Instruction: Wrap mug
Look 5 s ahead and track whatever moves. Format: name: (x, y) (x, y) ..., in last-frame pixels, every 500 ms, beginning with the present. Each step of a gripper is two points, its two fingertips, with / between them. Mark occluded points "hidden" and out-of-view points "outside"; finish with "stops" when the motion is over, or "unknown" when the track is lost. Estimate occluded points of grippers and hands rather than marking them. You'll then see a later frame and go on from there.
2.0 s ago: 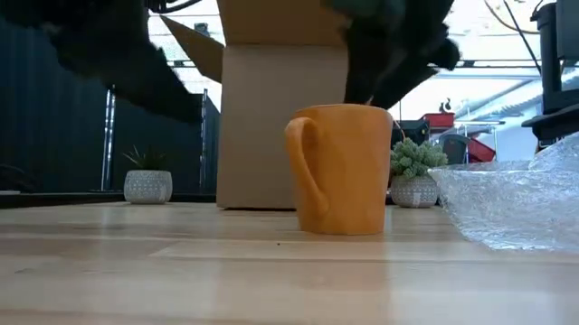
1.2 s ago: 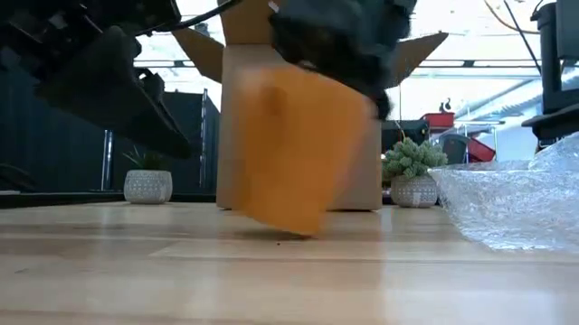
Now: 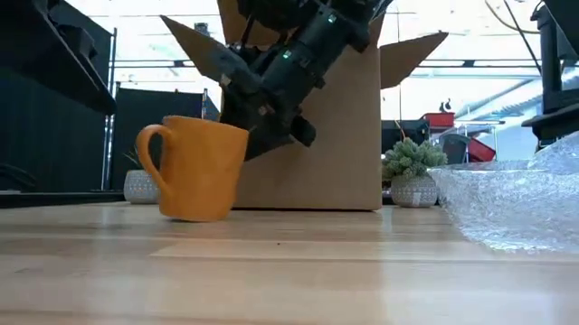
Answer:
bubble wrap sheet: (529, 199) (529, 199) (529, 199) (511, 196) (457, 199) (457, 199) (457, 199) (430, 149) (377, 140) (368, 155) (370, 157)
left gripper: (109, 115)/(116, 108) (118, 106)/(125, 100) (117, 105)/(123, 98) (115, 93)/(122, 88) outside outside outside outside outside outside (284, 30)/(287, 10)
right gripper: (221, 159)/(233, 162) (342, 133)/(361, 142) (532, 135)/(548, 138) (391, 219)/(420, 246) outside outside outside outside outside (296, 8)/(299, 14) (301, 13)/(305, 20)

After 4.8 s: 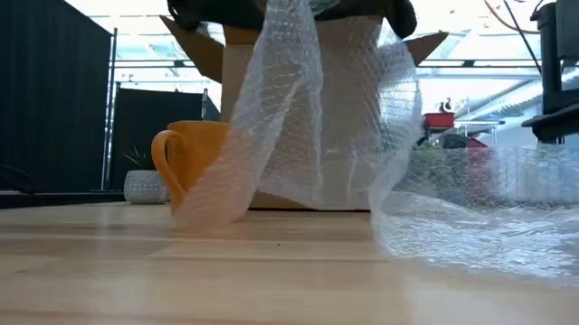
bubble wrap sheet: (371, 158) (368, 156) (368, 149) (362, 141) (339, 143) (317, 146) (296, 180) (283, 230) (282, 221) (285, 212) (285, 223)
left gripper: (282, 32)/(286, 7) (286, 28)/(290, 15) (288, 26)/(292, 19) outside outside outside outside outside (40, 99)/(51, 95) (71, 89)/(83, 85) (113, 109)/(128, 105)
right gripper: (294, 16)/(298, 23) (311, 8)/(315, 16) (321, 4)/(326, 12) outside outside outside outside outside outside outside outside

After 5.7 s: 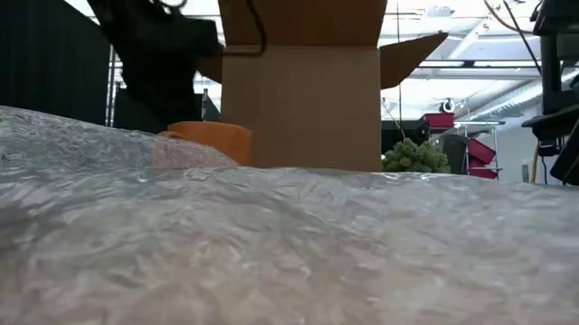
orange mug: (207, 171) (194, 167) (198, 72) (206, 47) (206, 108) (253, 129) (370, 92) (429, 95) (448, 126) (468, 156) (468, 156)
bubble wrap sheet: (285, 239) (285, 240) (287, 244) (288, 251) (289, 258) stops
left gripper: (172, 137)/(192, 132) (174, 155)/(190, 150) outside outside outside (256, 115)/(260, 113) (348, 91)/(344, 97) outside outside outside (221, 141)/(260, 154)
right gripper: (554, 177)/(575, 188) (549, 175)/(572, 188) (544, 174)/(568, 188) (533, 182)/(560, 200) (516, 196)/(549, 221) (506, 204)/(542, 233) outside outside outside outside outside

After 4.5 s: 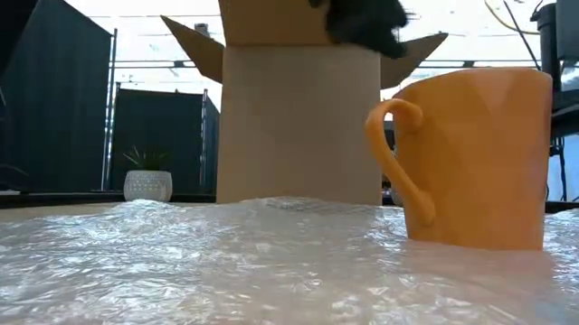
orange mug: (468, 156) (468, 156) (468, 156) (468, 156) (467, 156) (463, 157) (457, 158) stops
bubble wrap sheet: (289, 262) (289, 262) (289, 262) (291, 261) (302, 251) (319, 232) (330, 220) (330, 217) (318, 237) stops
left gripper: outside (221, 141)/(260, 154) (158, 229)/(202, 221) (161, 234)/(206, 226) (175, 205)/(213, 199) (188, 120)/(218, 124) (193, 59)/(217, 70) (194, 58)/(218, 66) stops
right gripper: outside outside outside outside outside (448, 24)/(457, 29) (379, 22)/(391, 30) (381, 15)/(399, 22) (450, 32)/(464, 55) (409, 87)/(432, 98) (392, 79)/(409, 93)

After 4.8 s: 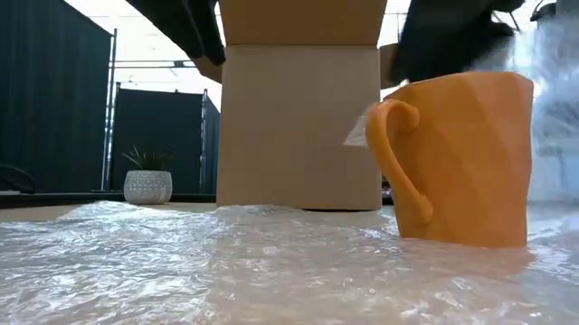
bubble wrap sheet: (317, 237) (312, 244) (312, 245) (312, 246) (322, 232) (331, 218) (332, 220) (332, 226) stops
left gripper: (196, 58)/(220, 65) (197, 58)/(221, 64) (202, 55)/(225, 61) (206, 51)/(229, 59) (206, 51)/(229, 59) (206, 51)/(229, 59) (242, 35)/(257, 36) (301, 53)/(308, 38) (331, 118)/(337, 103) (339, 164)/(345, 157) (332, 164)/(339, 155)
right gripper: (392, 79)/(409, 93) outside outside (527, 96)/(571, 119) (457, 63)/(491, 75) (388, 31)/(412, 31) (335, 51)/(350, 60) (321, 68)/(335, 90) (323, 55)/(338, 84) (356, 43)/(369, 76) (396, 53)/(412, 79)

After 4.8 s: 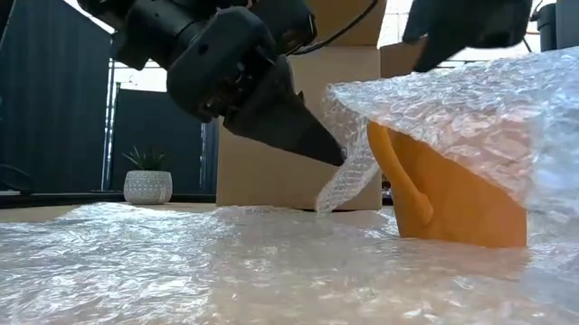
orange mug: (456, 158) (455, 158) (448, 159) (436, 161) (431, 163) (427, 163) (423, 164) stops
bubble wrap sheet: (335, 226) (335, 223) (335, 220) (322, 201) (302, 175) (299, 172) (295, 168) (293, 167) stops
left gripper: (340, 166)/(346, 157) (321, 161)/(328, 153) (310, 145)/(316, 138) (310, 122)/(315, 115) (308, 110)/(313, 103) (306, 95)/(312, 87) (304, 80)/(311, 71) (303, 89)/(313, 80) (295, 99)/(307, 90) (302, 99)/(313, 90) (308, 98)/(318, 89)
right gripper: (404, 41)/(416, 71) (383, 72)/(405, 90) (366, 101)/(398, 108) (363, 117)/(400, 118) (369, 116)/(403, 117) (370, 116)/(404, 117) (371, 117)/(405, 117) (372, 116)/(406, 115) (358, 105)/(394, 102) (350, 97)/(386, 94) (353, 95)/(388, 92)

